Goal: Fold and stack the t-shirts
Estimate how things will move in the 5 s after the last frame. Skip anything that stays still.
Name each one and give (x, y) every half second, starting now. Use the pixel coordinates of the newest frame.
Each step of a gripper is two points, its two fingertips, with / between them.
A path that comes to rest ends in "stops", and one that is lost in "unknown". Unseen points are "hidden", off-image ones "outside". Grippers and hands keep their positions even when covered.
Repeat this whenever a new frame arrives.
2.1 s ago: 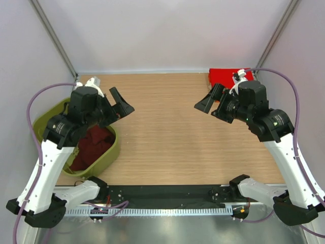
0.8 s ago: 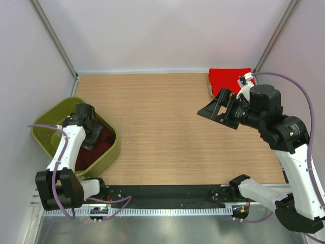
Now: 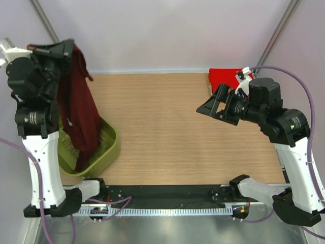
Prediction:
maroon t-shirt: (79, 109) (119, 101) (136, 93) (156, 90) (158, 88) (159, 98) (208, 114) (205, 140) (200, 147) stops
robot's left gripper: (72, 40)/(72, 40) (167, 31)/(167, 31) (183, 19)/(183, 19) (201, 12)/(201, 12) (203, 8)/(203, 8) (171, 16)/(171, 16) (154, 63)/(154, 63) (142, 136)/(148, 132) (157, 137)/(166, 135) (152, 159)/(163, 158) (160, 166)/(168, 168)
robot's right gripper: (198, 109)/(213, 115) (199, 109)/(214, 114) (199, 110)/(214, 115) (189, 95)/(202, 98) (156, 102)/(167, 98) (176, 88)/(176, 88) (213, 91)/(213, 91) (207, 145)/(217, 147) (202, 140)/(211, 142) (208, 150)/(217, 152) (212, 145)/(221, 148)

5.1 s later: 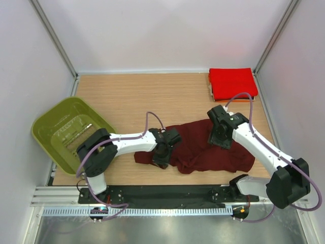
maroon t-shirt: (200, 147) (208, 145) (207, 143) (206, 143) (202, 133) (192, 103) (201, 109) (200, 132) (199, 135) stops
robot's left gripper: (161, 166)/(166, 167) (163, 134)/(163, 134) (150, 127)/(150, 127) (149, 130)/(149, 130) (149, 130)/(149, 130) (141, 85)/(141, 85) (145, 95)/(145, 95) (160, 127)/(160, 127) (164, 124)/(170, 126) (156, 151)/(161, 154) (157, 148)/(161, 151)
robot's right gripper: (213, 145)/(222, 148) (211, 139)/(221, 142) (223, 138)/(231, 142) (219, 145)/(226, 148) (221, 145)/(221, 145) (245, 77)/(245, 77) (245, 96)/(245, 96) (238, 135)/(238, 135) (239, 136)/(239, 136) (234, 133)/(234, 133) (234, 133)/(234, 133)

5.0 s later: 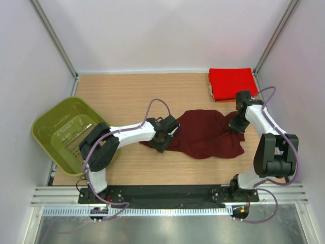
maroon t-shirt: (199, 135) (199, 135) (199, 135) (198, 133) (200, 116) (201, 100) (198, 101) (191, 123) (188, 88) (189, 80) (195, 104)
robot's left gripper: (157, 148)/(161, 151) (159, 145)/(159, 145) (151, 133)/(151, 133) (139, 117)/(139, 117) (134, 113)/(134, 113) (134, 84)/(134, 84) (113, 49)/(113, 49) (128, 78)/(128, 78) (118, 15)/(118, 15) (125, 41)/(125, 41) (57, 51)/(57, 51)
robot's right gripper: (234, 133)/(234, 133) (233, 127)/(239, 132) (233, 131)/(239, 135) (233, 131)/(238, 136) (235, 133)/(235, 134) (248, 92)/(248, 92) (296, 59)/(296, 59) (270, 92)/(270, 92) (276, 31)/(276, 31) (282, 31)/(282, 31) outside

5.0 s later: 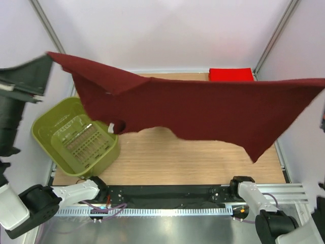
maroon t-shirt: (196, 104) (196, 138) (192, 132) (183, 118) (184, 116) (188, 103) (201, 80) (210, 117) (196, 126) (188, 114) (189, 110)
robot's left gripper: (57, 51)/(57, 51) (113, 32)/(113, 32) (142, 60)/(142, 60) (144, 64)/(144, 64) (136, 74)/(136, 74) (127, 49)/(127, 49) (86, 38)/(86, 38) (85, 33)/(85, 33) (133, 59)/(133, 59) (135, 59)/(135, 59) (142, 82)/(142, 82)
robot's right gripper: outside (314, 67)/(314, 67) (249, 81)/(249, 81) (237, 76)/(237, 76) (249, 80)/(249, 80) (263, 47)/(263, 47) outside outside (264, 79)/(264, 79) (250, 67)/(250, 67) (246, 80)/(246, 80)

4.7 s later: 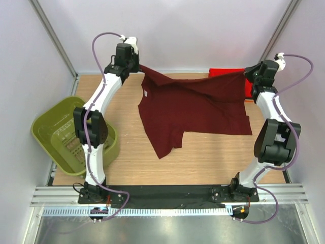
maroon t-shirt: (189, 108) (189, 113) (189, 92) (205, 110) (197, 132) (190, 141) (186, 132) (185, 130) (186, 134) (186, 138) (187, 140)
robot's left gripper: (139, 65)/(139, 65) (140, 89)/(140, 89) (117, 47)/(117, 47) (72, 36)/(72, 36) (107, 55)/(107, 55) (132, 83)/(132, 83) (135, 66)/(135, 66) (139, 68)/(139, 68) (137, 87)/(137, 87) (140, 107)/(140, 107) (137, 121)/(137, 121)
robot's right gripper: (247, 69)/(247, 69) (250, 83)/(250, 83) (282, 55)/(282, 55) outside (305, 91)/(305, 91) (251, 101)/(251, 101) (240, 82)/(240, 82) (239, 79)/(239, 79) (237, 90)/(237, 90) (240, 99)/(240, 99) (238, 103)/(238, 103)

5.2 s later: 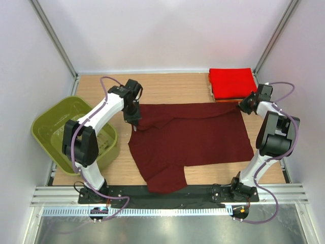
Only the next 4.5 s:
robot's left gripper: (137, 125)/(137, 125) (138, 129)/(138, 129) (140, 133)/(140, 133) (141, 137)/(142, 137) (145, 126)/(152, 126) (138, 125)/(145, 124) (161, 131)/(164, 132) (159, 132)/(162, 134) (153, 124)/(157, 126) (156, 123)/(160, 126)
robot's right gripper: (238, 107)/(238, 107) (238, 111)/(238, 111) (242, 107)/(242, 107) (242, 115)/(242, 116) (246, 114)/(249, 116) (241, 120)/(242, 122) (230, 111)/(233, 114) (232, 114)/(235, 117) stops

